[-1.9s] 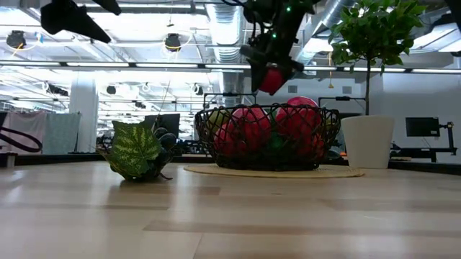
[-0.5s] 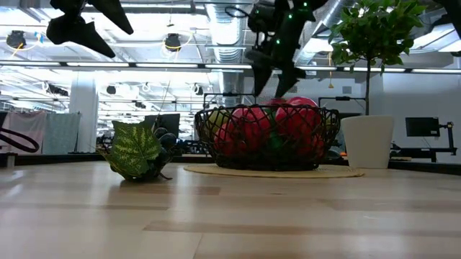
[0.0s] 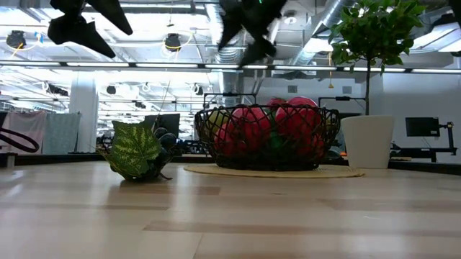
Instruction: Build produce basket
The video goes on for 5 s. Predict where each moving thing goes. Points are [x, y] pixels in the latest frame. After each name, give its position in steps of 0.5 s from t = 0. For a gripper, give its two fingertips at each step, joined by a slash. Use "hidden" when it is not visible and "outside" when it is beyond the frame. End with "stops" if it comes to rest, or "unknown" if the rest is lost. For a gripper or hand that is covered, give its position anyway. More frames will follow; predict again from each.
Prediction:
dark grape bunch with leaves: [140, 151] [140, 152] [144, 158] [148, 148] [138, 147] [111, 155] [104, 159] [112, 157] [118, 156] stops
robot's left gripper: [115, 56]/[131, 35] [107, 62]/[120, 43] [105, 63]/[117, 45] [105, 63]/[117, 45] [104, 63]/[118, 45] [105, 62]/[118, 44] [103, 65]/[115, 48] [98, 69]/[110, 52] stops
robot's right gripper: [217, 56]/[237, 71] [152, 84]/[185, 103] [133, 157]/[180, 167] [143, 163]/[178, 171] [141, 94]/[158, 101] [156, 61]/[171, 71] [118, 114]/[151, 123] [124, 152]/[159, 154] [144, 165]/[166, 165] [160, 109]/[163, 110] [172, 21]/[178, 28]

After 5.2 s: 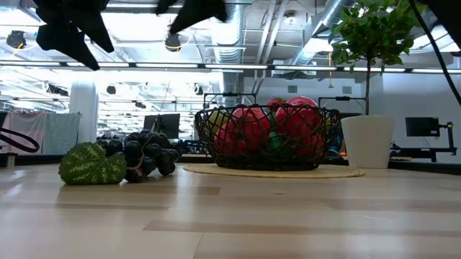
dark grape bunch with leaves: [119, 158] [121, 158] [122, 158] [132, 148] [172, 101] [212, 54] [247, 33] [263, 56] [259, 87] [254, 114] [252, 114]
robot's left gripper: [99, 69]/[112, 52] [94, 72]/[106, 56] [90, 75]/[101, 61] [91, 75]/[102, 62] [92, 75]/[104, 61] [91, 75]/[104, 61] [93, 74]/[106, 61] [94, 74]/[109, 60] [92, 75]/[107, 60] [95, 73]/[111, 56] [112, 51]/[125, 24]
robot's right gripper: [159, 20]/[174, 36] [111, 89]/[130, 102] [118, 159]/[134, 160] [129, 154]/[136, 155] [144, 79]/[145, 80] [196, 17]/[196, 18] [252, 8]/[252, 9] [255, 46]/[256, 47] [261, 77]/[263, 78] [267, 38]/[273, 44] outside

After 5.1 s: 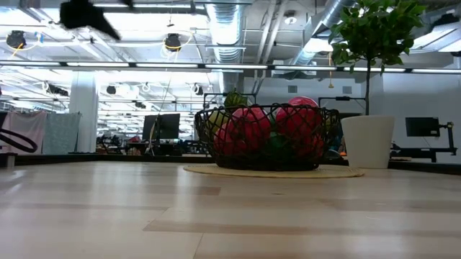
robot's left gripper: [119, 42]/[132, 14] outside outside outside [125, 32]/outside [119, 69]/[116, 40] [120, 89]/[120, 62] stops
robot's right gripper: outside outside outside [394, 13]/[399, 31] [388, 28]/[393, 46] [364, 43]/[369, 63] [353, 66]/[355, 87] [351, 69]/[352, 90] stops

